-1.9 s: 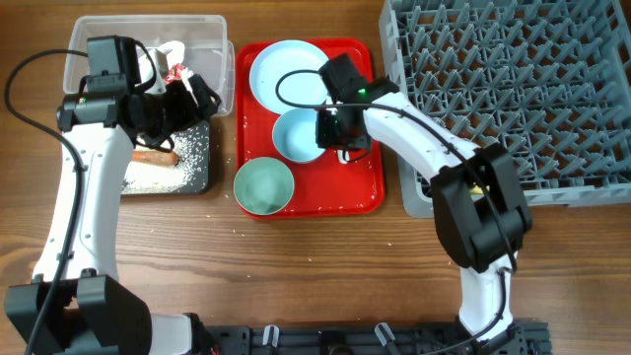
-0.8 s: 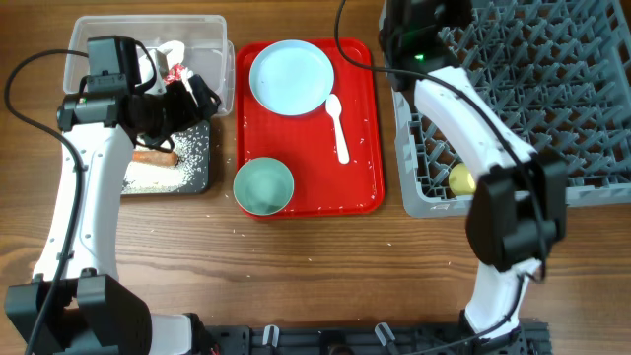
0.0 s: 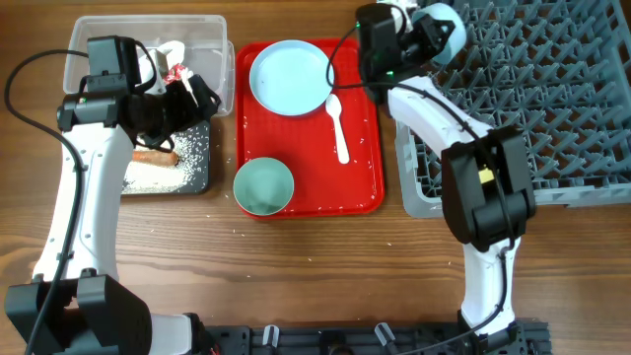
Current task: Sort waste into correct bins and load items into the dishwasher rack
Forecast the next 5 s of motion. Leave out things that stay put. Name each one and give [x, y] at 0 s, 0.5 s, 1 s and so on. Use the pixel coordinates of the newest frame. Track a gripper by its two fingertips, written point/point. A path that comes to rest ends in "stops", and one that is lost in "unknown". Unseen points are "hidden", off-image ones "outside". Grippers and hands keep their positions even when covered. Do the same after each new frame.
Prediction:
light blue bowl: [441, 33] [426, 56] [420, 65] [420, 65] [420, 65] hidden [420, 65] stops
green bowl: [263, 185] [263, 185] [264, 185] [266, 185] [299, 151] [432, 87] [471, 96] [458, 101] [443, 122] [431, 136] [431, 136]
robot's right gripper: [449, 26]/[449, 25] [396, 40]/[424, 16] [286, 108]/[319, 92] [287, 186]/[304, 186] [317, 172]/[318, 172] [482, 71]/[482, 71] [484, 87]/[485, 87] [472, 104]/[473, 103] [414, 149]/[450, 114] [306, 95]/[348, 71] [324, 124]/[345, 117]

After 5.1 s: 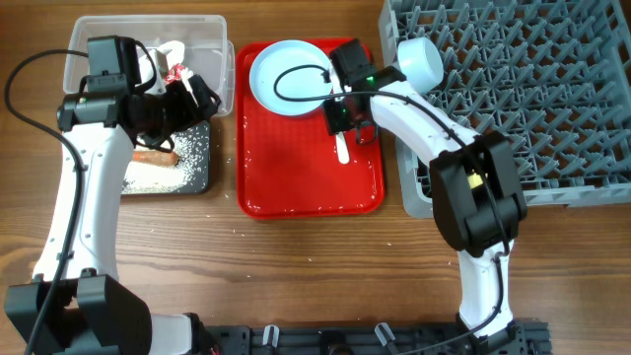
white plastic spoon: [337, 128] [337, 125] [352, 128] [435, 129] [498, 134] [498, 134] [498, 134] [498, 134] hidden hidden [498, 134]
light blue plate: [291, 77] [284, 77] [283, 77] [283, 77] [283, 77] [283, 77] [283, 77] [292, 85] [352, 43] [435, 14] [485, 43]
robot's right gripper: [329, 123]/[348, 117] [333, 119]/[334, 119] [353, 114]/[354, 114] [512, 111]/[512, 112] [501, 113]/[510, 135] [377, 35]/[405, 39] [309, 79]/[326, 82] [329, 101]/[333, 102] [368, 78]/[369, 78] outside [529, 27]/[529, 27]

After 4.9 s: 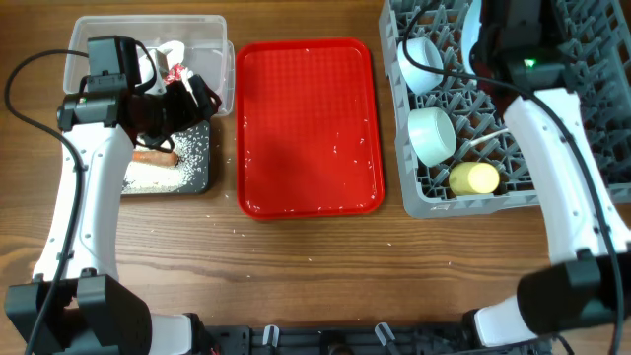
light blue plate: [488, 37] [473, 64] [482, 75] [486, 83] stops
robot's left gripper: [179, 124]/[219, 101] [179, 124]/[219, 101] [179, 124]/[219, 101] [179, 124]/[219, 101] [179, 124]/[219, 101] [179, 124]/[219, 101] [178, 124]/[219, 101] [178, 124]/[219, 101] [178, 124]/[219, 101] [177, 126]/[218, 103] [147, 118]/[198, 107]
robot's right gripper: [540, 17]/[541, 17] [525, 30]/[525, 30] [525, 33]/[526, 32] [480, 51]/[536, 27] [547, 87]/outside [514, 112]/[610, 91] [427, 178]/[484, 156] [419, 194]/[472, 175] stops

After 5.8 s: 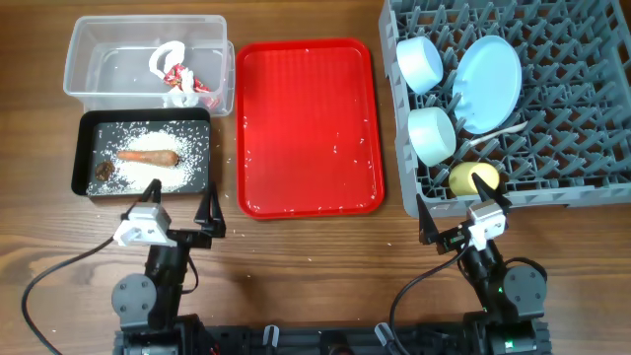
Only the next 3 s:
robot's left gripper: [159, 179]/[210, 181] [172, 192]/[220, 192] [172, 192]/[220, 192] [161, 189]/[210, 186] stops

